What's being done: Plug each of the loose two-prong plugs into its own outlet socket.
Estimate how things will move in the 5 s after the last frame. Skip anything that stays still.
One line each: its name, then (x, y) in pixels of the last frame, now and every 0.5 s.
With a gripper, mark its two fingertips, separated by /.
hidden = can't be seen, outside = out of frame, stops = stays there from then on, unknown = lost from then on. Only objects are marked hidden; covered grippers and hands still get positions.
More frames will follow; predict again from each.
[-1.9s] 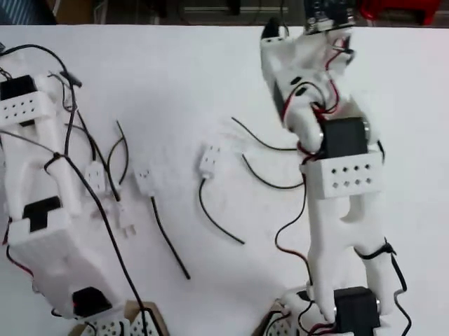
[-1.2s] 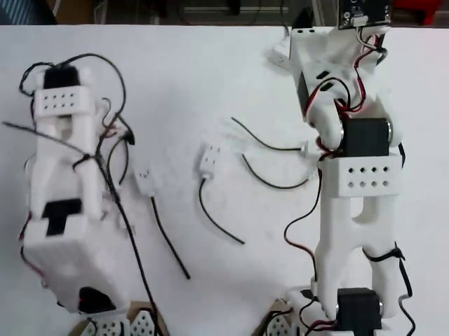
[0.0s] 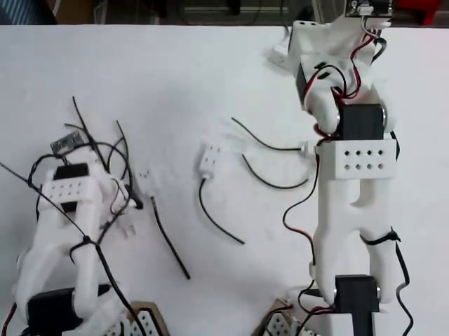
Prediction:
white two-prong plug with black cord: (123, 213) (123, 213) (123, 213) (126, 174) (129, 134) (123, 108) (107, 87) (97, 78) (98, 84) (104, 89) (111, 94)
left gripper: (116, 216)/(141, 207) (117, 223)/(144, 216) (116, 221)/(140, 213) (122, 178)/(142, 170) (127, 136)/(144, 127) (123, 105)/(138, 98) (105, 79)/(118, 74) (94, 69)/(100, 64) (97, 75)/(97, 69) (105, 80)/(104, 74) (114, 85)/(111, 78)
right gripper: (300, 18)/(307, 9) (303, 17)/(311, 7) (302, 17)/(310, 7) (297, 18)/(304, 8) (291, 19)/(298, 10) (273, 29)/(279, 21) (234, 49)/(240, 41) (180, 76)/(186, 68) (151, 90)/(157, 82) (144, 90)/(151, 83) (138, 91)/(145, 83)

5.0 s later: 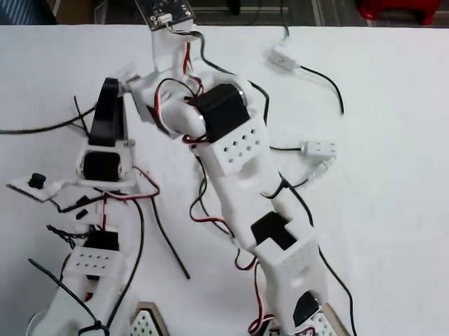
white two-prong plug with black cord: (111, 94) (109, 95) (108, 96) (109, 96) (112, 96) (113, 118) (134, 192) (168, 251) stops
left gripper: (114, 85)/(111, 78) (112, 85)/(109, 78) (110, 85)/(106, 78) (114, 92)/(112, 85) (119, 100)/(120, 93) (113, 105)/(114, 98) (81, 109)/(79, 102) (53, 122)/(50, 116) (45, 137)/(41, 132) (76, 149)/(77, 143) (104, 167)/(117, 170)
right gripper: (138, 91)/(145, 83) (134, 91)/(140, 83) (130, 91)/(136, 83) (124, 85)/(130, 76) (118, 78)/(124, 66) (126, 65)/(132, 52) (146, 49)/(152, 38) (160, 40)/(167, 30) (174, 33)/(180, 22) stops

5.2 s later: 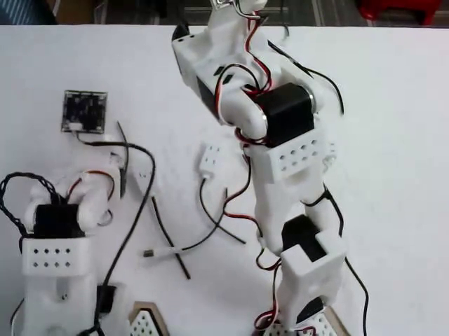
white two-prong plug with black cord: (168, 251) (168, 251) (168, 251) (168, 251) (168, 251) (168, 251) (167, 253) (162, 246) (154, 197) (145, 148) (133, 99)
left gripper: (105, 175)/(123, 186) (118, 202)/(158, 204) (132, 221)/(170, 230) (153, 236)/(164, 260) (162, 243)/(163, 273) (162, 246)/(164, 274) (163, 249)/(165, 267) (157, 242)/(159, 256) (147, 195)/(151, 207) (136, 148)/(143, 157) (123, 97)/(131, 103)
right gripper: (174, 33)/(181, 22) (174, 33)/(181, 24) (174, 34)/(181, 24) (174, 34)/(181, 24) (174, 34)/(181, 24) (174, 34)/(181, 24) (174, 34)/(181, 24) (176, 32)/(183, 22) (190, 26)/(198, 16) (205, 20)/(212, 9) (208, 19)/(215, 8)

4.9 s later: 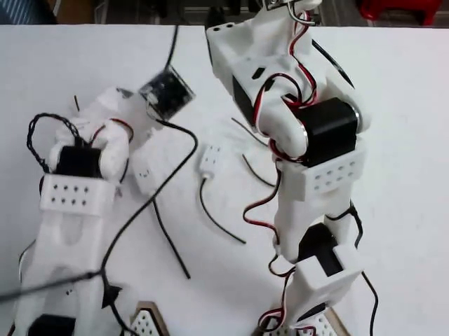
white two-prong plug with black cord: (143, 99) (91, 100) (73, 99) (62, 74) (52, 101) (44, 122) (46, 125) (49, 125) (48, 126) (49, 124) (60, 119)
left gripper: (132, 97)/(140, 105) (89, 99)/(94, 93) (74, 96)/(74, 84) (68, 67)/(67, 55) (58, 94)/(54, 83) (49, 114)/(44, 105) (53, 118)/(47, 108) (55, 118)/(50, 108) (50, 118)/(44, 109) (51, 118)/(44, 109) (64, 117)/(58, 108)
right gripper: (208, 19)/(215, 8) (208, 19)/(215, 8) (198, 27)/(205, 15) (152, 65)/(159, 54) (130, 120)/(136, 111) (111, 148)/(117, 141) (97, 144)/(103, 135) (84, 130)/(91, 119) (72, 118)/(82, 105) (72, 113)/(83, 99) (77, 102)/(86, 89)

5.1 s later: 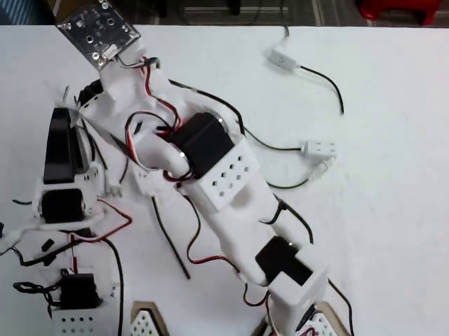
white two-prong plug with black cord: (63, 118) (69, 118) (73, 118) (89, 117) (112, 117) (129, 119) (146, 123) (163, 130) (184, 134) (205, 136) (204, 136)
left gripper: (67, 116)/(61, 108) (74, 117)/(68, 108) (78, 117)/(72, 108) (94, 116)/(88, 108) (115, 114)/(113, 106) (131, 112)/(137, 101) (147, 118)/(156, 107) (164, 130)/(173, 120) (186, 139)/(194, 130) (206, 143)/(214, 132) (204, 143)/(213, 132)
right gripper: (79, 100)/(86, 87) (83, 99)/(90, 85) (86, 98)/(92, 84) (98, 86)/(104, 71) (134, 64)/(138, 49) (188, 46)/(194, 31) (234, 67)/(239, 54) (272, 113)/(278, 104) (302, 154)/(309, 148) (300, 167)/(316, 162) (300, 167)/(316, 162)

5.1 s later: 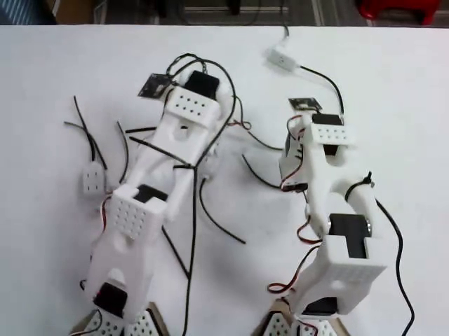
white two-prong plug with black cord: (203, 136) (206, 140) (201, 140) (201, 140) (196, 139) (186, 135) (177, 131) hidden hidden hidden hidden
white outlet socket with black cord: (209, 164) (209, 164) (208, 164) (208, 164) (204, 167) (194, 166) (179, 158) (145, 126) (112, 94) hidden hidden
left gripper: (204, 143)/(213, 132) (206, 146)/(215, 134) (201, 146)/(210, 134) (201, 146)/(210, 134) (196, 145)/(205, 134) (185, 141)/(196, 131) (170, 132)/(185, 123) (141, 104)/(165, 96) (112, 77)/(145, 69) outside outside

